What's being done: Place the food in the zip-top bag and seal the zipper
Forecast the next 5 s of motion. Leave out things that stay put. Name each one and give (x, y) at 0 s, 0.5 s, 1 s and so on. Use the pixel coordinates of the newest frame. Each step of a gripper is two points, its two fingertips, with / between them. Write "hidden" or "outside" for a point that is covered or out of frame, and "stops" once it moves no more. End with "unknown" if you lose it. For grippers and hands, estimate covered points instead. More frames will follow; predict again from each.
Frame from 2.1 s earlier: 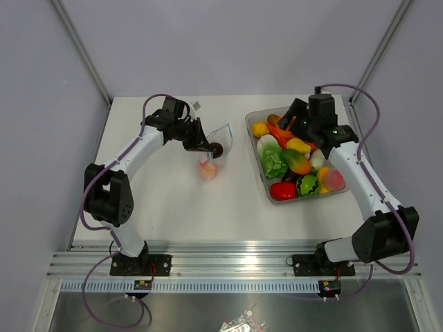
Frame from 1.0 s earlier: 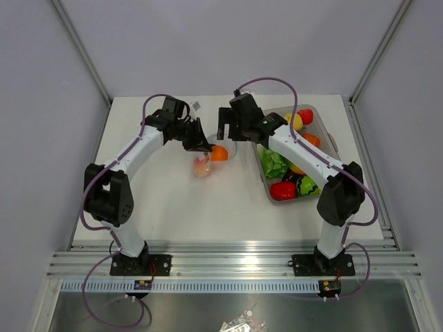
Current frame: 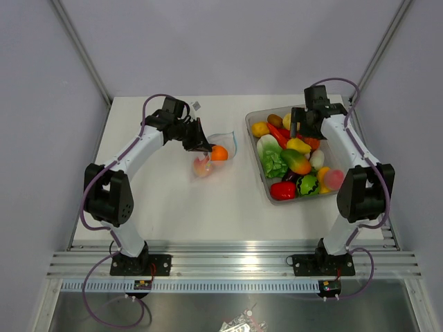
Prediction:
yellow pear: (298, 146) (299, 147) (300, 149) (297, 146) (293, 146) (294, 147) (294, 149) (293, 149) (296, 143) (287, 137) (242, 142)
robot's right gripper: (295, 137)/(317, 138) (290, 145)/(304, 143) (289, 152)/(308, 151) (295, 148)/(307, 148) (290, 136)/(309, 136) (286, 145)/(307, 146) (284, 147)/(303, 146) (282, 147)/(302, 146) (291, 139)/(306, 139) (282, 132)/(298, 132) (232, 141)/(247, 139)

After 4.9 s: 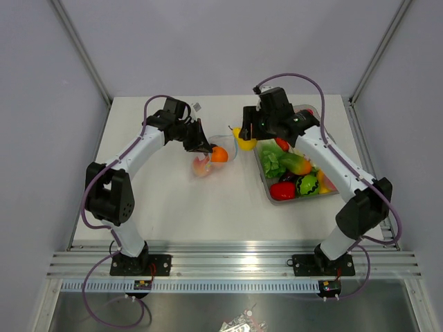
clear zip-top bag: (215, 155) (212, 155) (208, 158) (204, 160) (211, 160) (217, 162) (216, 163) (218, 159) (217, 162) (212, 162) (205, 155)
orange: (219, 155) (218, 155) (211, 155) (206, 156) (213, 157) (220, 160) (222, 162) (225, 159) (222, 163) (216, 163) (208, 156)
yellow pear: (245, 140) (231, 147) (222, 147) (218, 146) (224, 149) (230, 154) (233, 154) (237, 152) (230, 158) (221, 163) (215, 159)
peach: (201, 167) (202, 166) (200, 170) (198, 173) (202, 171) (208, 173) (209, 175) (208, 171) (206, 171) (198, 168) (189, 155)
dark plum: (213, 149) (210, 149) (199, 154) (191, 159) (200, 157) (210, 154) hidden (218, 153) (215, 158) hidden hidden
robot's left gripper: (212, 151)/(212, 151) (212, 149)/(212, 149) (213, 149)/(213, 149) (214, 149)/(214, 149) (217, 147)/(217, 147) (224, 152)/(224, 152) (222, 161)/(222, 161) (221, 160)/(221, 160) (221, 152)/(221, 152) (218, 154)/(218, 154) (216, 147)/(216, 147)
robot's right gripper: (242, 135)/(257, 134) (225, 149)/(240, 147) (217, 139)/(232, 138) (210, 141)/(224, 142) (218, 145)/(232, 145) (225, 149)/(240, 148) (229, 148)/(245, 147) (236, 144)/(252, 143) (226, 151)/(241, 151) (216, 158)/(229, 162) (212, 150)/(223, 158)

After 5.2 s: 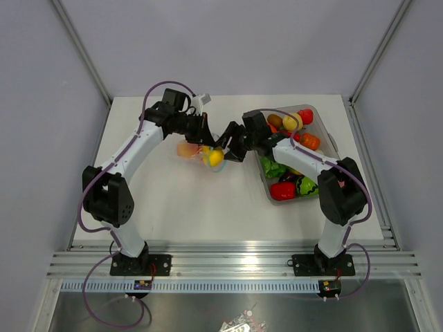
clear zip-top bag: (203, 153) (205, 156) (211, 158) (223, 159) (236, 160) (231, 165) (229, 166) stops
orange: (206, 153) (207, 154) (212, 156) (226, 160) (239, 164) (234, 169) stops
yellow pear: (214, 156) (217, 154) (224, 153) (236, 155) (248, 156) (242, 158) (241, 159) (241, 162) (247, 160) stops
peach: (187, 149) (191, 158) (199, 164) (216, 169) (232, 174) (226, 176) (223, 176) (217, 177) stops
dark plum: hidden hidden hidden hidden (228, 157) hidden hidden (219, 160) stops
robot's left gripper: (216, 145)/(216, 145) (214, 159)/(214, 159) (215, 164)/(215, 164) (224, 155)/(224, 155) (247, 161)/(247, 161) (235, 169)/(235, 169) (237, 164)/(237, 164) (237, 159)/(237, 159) stops
robot's right gripper: (212, 148)/(222, 156) (217, 149)/(228, 157) (213, 141)/(222, 149) (220, 145)/(229, 154) (245, 147)/(257, 156) (242, 153)/(253, 161) (235, 151)/(250, 160) (236, 150)/(253, 159) (243, 148)/(259, 157) (243, 157)/(261, 165) (243, 156)/(257, 161)

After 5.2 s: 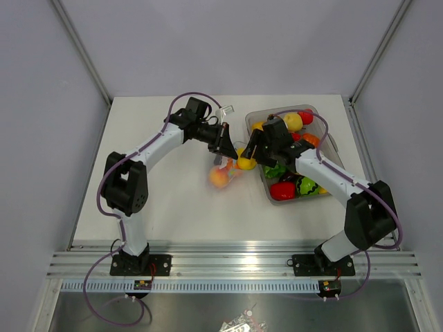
clear zip-top bag: (226, 167) (233, 163) (234, 159) (234, 156) (233, 154) (232, 154) stops
orange: (235, 166) (244, 162) (244, 158) (242, 155) (240, 153) (238, 153) stops
yellow pear: (246, 160) (252, 152) (268, 150) (285, 147) (296, 146) (296, 146) (296, 147) (295, 149) (292, 152) stops
carrot with green leaves: hidden hidden hidden hidden (277, 137) (278, 138) (277, 138) (281, 133) (286, 134) (294, 134) (304, 144)
peach: (219, 177) (226, 174) (227, 171) (225, 169) (223, 167) (221, 167) (220, 166) stops
dark plum: (220, 160) (229, 158) (231, 154) (231, 152) (231, 150) (230, 148) stops
green-orange mango: hidden (296, 163) (296, 163) (296, 163) (296, 163) (296, 163) (295, 163) (291, 172) (286, 174) stops
robot's left gripper: (238, 157)/(238, 157) (241, 152)/(241, 152) (244, 151)/(244, 151) (239, 149)/(239, 149) (233, 144)/(233, 144) (232, 146)/(232, 146) (231, 148)/(231, 148) stops
robot's right gripper: (243, 155)/(258, 161) (250, 148)/(265, 153) (274, 134)/(289, 141) (293, 130)/(313, 140) (279, 100)/(292, 105) (270, 128)/(283, 129) (272, 132)/(275, 132) (279, 120)/(282, 121) (283, 118)/(286, 118) (295, 111)/(298, 112) (304, 126)/(311, 128)

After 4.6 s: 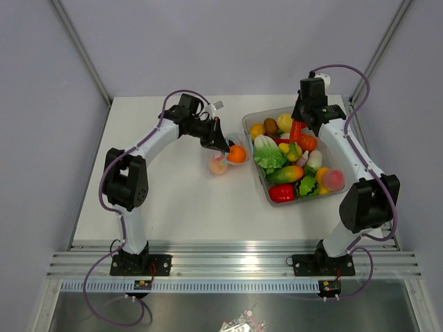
brown kiwi: (271, 126) (271, 126) (271, 126) (271, 127) (271, 130) (273, 129) (260, 134) (238, 143) (228, 141) (226, 142) (224, 145)
carrot with green leaves: (296, 134) (306, 146) (306, 145) (305, 144) (305, 145) (305, 145) (307, 145) stops
robot's right gripper: (298, 114)/(300, 114) (299, 131)/(311, 134) (262, 114)/(280, 120) (262, 117)/(277, 129) (267, 124)/(280, 134) (273, 125)/(283, 134) (249, 126)/(262, 132) (234, 138)/(246, 143) (224, 132)/(241, 139) (247, 134)/(260, 137) (244, 148)/(245, 148)

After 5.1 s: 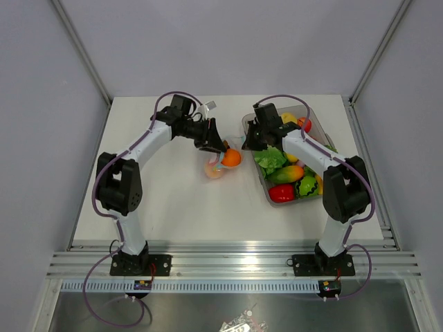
clear zip-top bag: (224, 157) (221, 157) (219, 156) (219, 156) (220, 156) (219, 144) (217, 154) (215, 169) (215, 182) (216, 186) (216, 186)
orange: (231, 158) (228, 158) (226, 158) (225, 159) (226, 160) (226, 151) (223, 159) (219, 173) (219, 185) (221, 189) (221, 190)
brown kiwi: (224, 146) (220, 148) (217, 149) (217, 149) (218, 150) (218, 139) (216, 148) (215, 163) (216, 174) (217, 180) (217, 180)
peach: (214, 169) (212, 167) (210, 167) (210, 167) (210, 166) (208, 156) (204, 160) (201, 169) (202, 174) (206, 173) (207, 174)
robot's left gripper: (222, 151)/(226, 150) (197, 177)/(206, 170) (206, 177)/(208, 168) (206, 170)/(208, 160) (207, 164)/(207, 164) (204, 141)/(204, 141) (203, 148)/(203, 148) (199, 175)/(199, 175) (197, 187)/(197, 187) (186, 198)/(197, 187) (186, 190)/(192, 183)
robot's right gripper: (244, 148)/(244, 148) (240, 148)/(240, 148) (238, 149)/(238, 149) (238, 150)/(238, 150) (238, 151)/(238, 151) (241, 147)/(241, 147) (239, 146)/(241, 146) (239, 146)/(247, 148) (216, 163)/(220, 163) (218, 184)/(221, 184) (219, 183)/(221, 183)

